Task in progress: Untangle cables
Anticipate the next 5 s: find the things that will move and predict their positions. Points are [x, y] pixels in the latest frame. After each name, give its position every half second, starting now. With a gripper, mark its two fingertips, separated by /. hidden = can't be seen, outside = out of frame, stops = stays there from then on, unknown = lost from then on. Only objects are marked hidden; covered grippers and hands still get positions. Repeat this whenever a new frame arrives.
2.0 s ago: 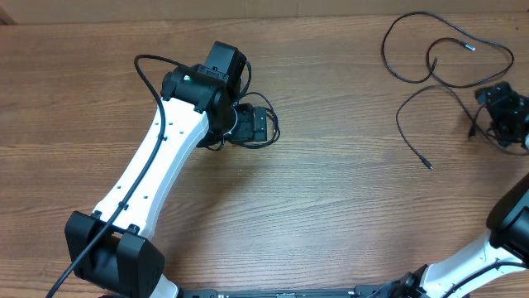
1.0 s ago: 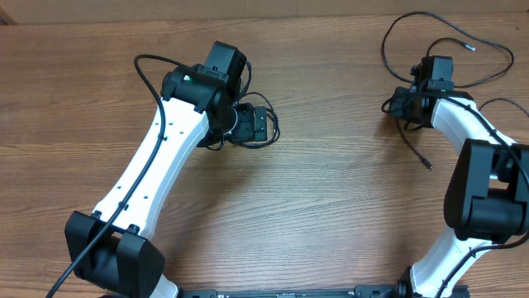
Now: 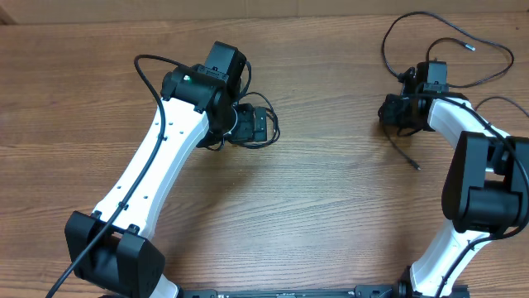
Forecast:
long thin black cable: [462, 119] [455, 119] [455, 119] [455, 119] [455, 119] [455, 119] [455, 119] [455, 116] [455, 113] stops
robot's right gripper: [383, 116]/[383, 116] [370, 127]/[370, 127] [373, 125]/[376, 126] [372, 139]/[396, 149] [377, 146]/[410, 169] [378, 157]/[402, 180] [379, 166]/[396, 183] [386, 143]/[404, 158] [389, 122]/[412, 135] [394, 109]/[425, 124] [397, 101]/[431, 118]

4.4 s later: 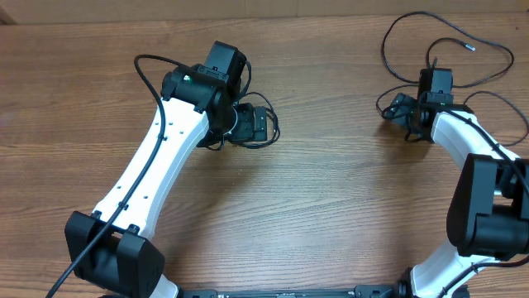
robot's right gripper: [394, 112]/[422, 126] [397, 101]/[431, 118] [401, 100]/[435, 117] [404, 99]/[438, 116] [385, 117]/[414, 133] [399, 118]/[431, 138] [406, 141]/[420, 155] [404, 132]/[414, 148] [402, 128]/[410, 144] [399, 135]/[407, 149] [405, 135]/[408, 142]

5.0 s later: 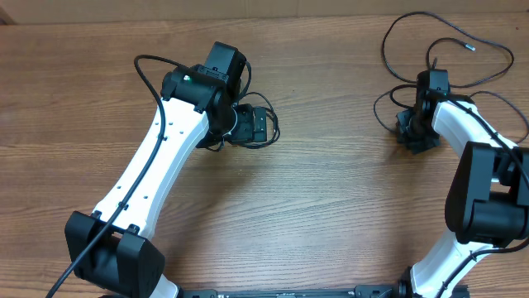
robot's right gripper: [405, 135]/[408, 142] [420, 118]/[420, 118] [436, 116]/[440, 121] [427, 114]/[446, 134] [390, 84]/[419, 101] [375, 102]/[404, 109] [388, 107]/[391, 108] [388, 113]/[388, 113] [383, 121]/[383, 121] [379, 109]/[409, 116] [387, 112]/[422, 130]

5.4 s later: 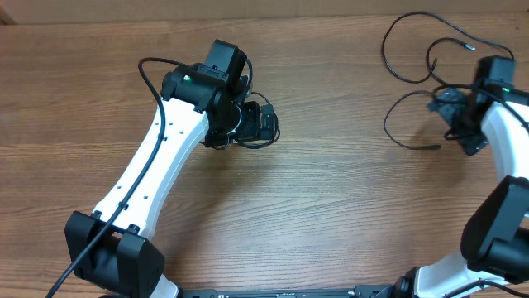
robot's left gripper: [233, 139]/[273, 133] [234, 140]/[274, 134] [226, 134]/[268, 129] [222, 123]/[264, 120] [220, 122]/[262, 119] [220, 122]/[262, 119] [220, 122]/[262, 119] [220, 122]/[262, 119] [220, 122]/[262, 119] [220, 121]/[262, 118] [221, 121]/[263, 114]
robot's right gripper: [437, 110]/[464, 141] [446, 109]/[472, 140] [417, 112]/[445, 137] [413, 110]/[438, 135] [390, 109]/[416, 132] [328, 117]/[357, 129] [305, 117]/[336, 124] [309, 111]/[340, 124] [309, 111]/[340, 125] [308, 107]/[339, 120] [308, 106]/[339, 119]

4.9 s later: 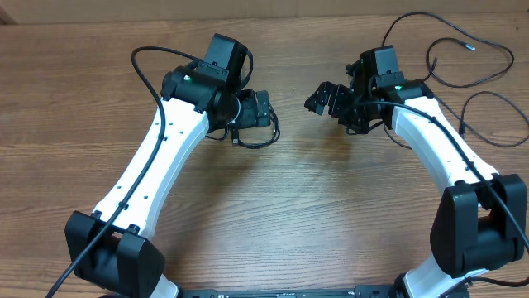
black cable with silver USB plug: [254, 123] [254, 123] [254, 123] [254, 123] [254, 123] [254, 123] [256, 120] [264, 103] [264, 95] [280, 101] [295, 108]
robot's left gripper: [224, 121]/[265, 115] [183, 125]/[221, 108] [168, 140]/[205, 118] [168, 140]/[205, 118] [168, 140]/[205, 118] [168, 140]/[205, 118] [168, 140]/[205, 118] [172, 139]/[207, 118] [190, 139]/[226, 123] stops
robot's right gripper: [308, 106]/[339, 119] [296, 106]/[327, 116] [262, 105]/[296, 105] [266, 115]/[285, 109] [267, 114]/[278, 111] [269, 113]/[276, 111] [271, 113]/[271, 113] [277, 73]/[277, 73] [292, 60]/[292, 60] [355, 55]/[355, 55] [357, 97]/[357, 97]

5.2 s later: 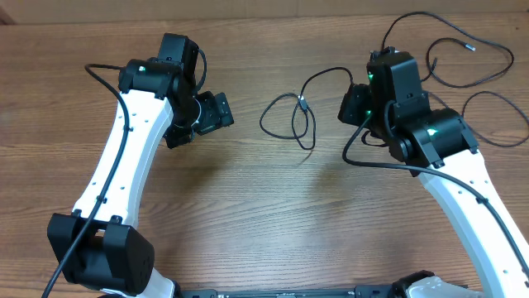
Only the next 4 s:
black cable with silver USB plug: [302, 110] [301, 113] [299, 119] [294, 127] [291, 133] [288, 138] [281, 146] [274, 154] [271, 157]
robot's right gripper: [353, 100]/[353, 100] [346, 105]/[346, 105] [343, 122]/[343, 122] [334, 147]/[334, 147] [323, 164]/[324, 164] [318, 163]/[340, 161] [299, 125]/[331, 122] [292, 105]/[326, 109] [296, 113]/[310, 115]

